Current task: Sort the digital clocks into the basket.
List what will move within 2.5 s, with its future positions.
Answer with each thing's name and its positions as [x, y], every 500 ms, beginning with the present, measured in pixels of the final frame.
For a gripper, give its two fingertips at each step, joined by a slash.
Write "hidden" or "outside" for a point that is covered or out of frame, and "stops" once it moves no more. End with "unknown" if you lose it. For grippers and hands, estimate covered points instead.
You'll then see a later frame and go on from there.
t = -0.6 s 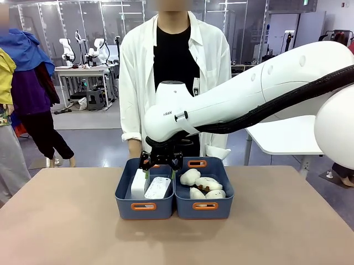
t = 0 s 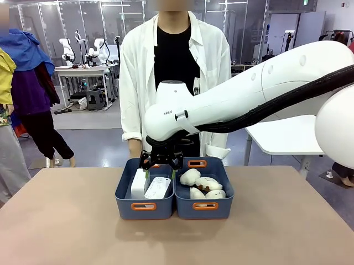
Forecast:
robot's right gripper: [176, 178]/[153, 177] [203, 158]/[179, 150] [247, 153]/[238, 129] [308, 168]/[315, 138] [311, 171]/[317, 141] [312, 171]/[318, 141]

